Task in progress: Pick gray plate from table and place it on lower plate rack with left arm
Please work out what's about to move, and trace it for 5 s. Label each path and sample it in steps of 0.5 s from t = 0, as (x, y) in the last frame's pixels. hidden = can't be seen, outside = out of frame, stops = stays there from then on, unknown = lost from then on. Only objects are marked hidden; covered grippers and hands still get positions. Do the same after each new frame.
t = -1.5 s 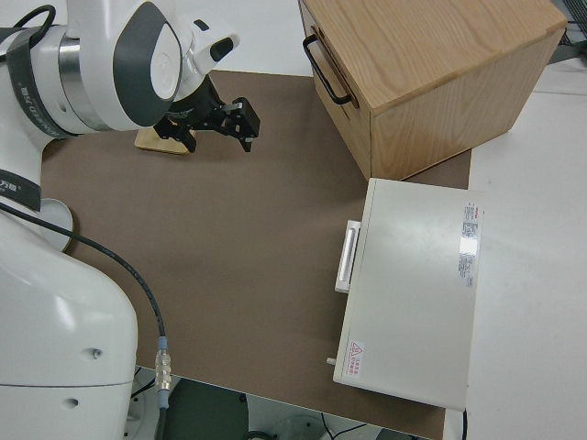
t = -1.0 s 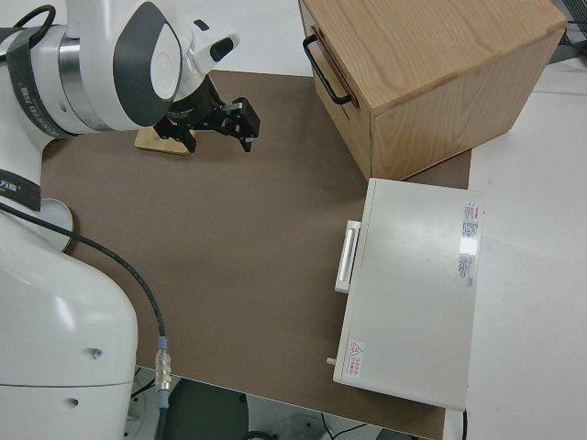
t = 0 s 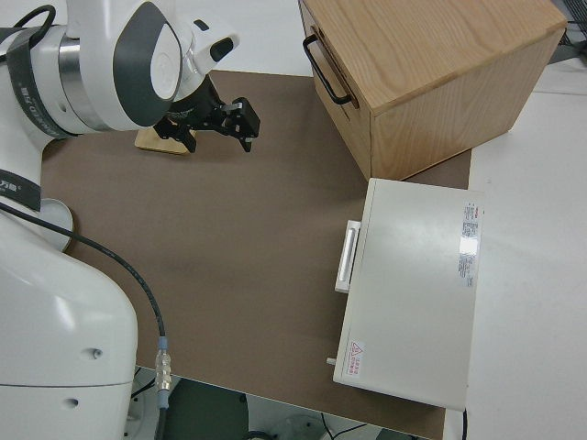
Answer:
gray plate: (47, 226) (47, 226) (47, 226) (47, 226) (48, 225) (48, 224) (42, 218) (37, 214) hidden hidden hidden

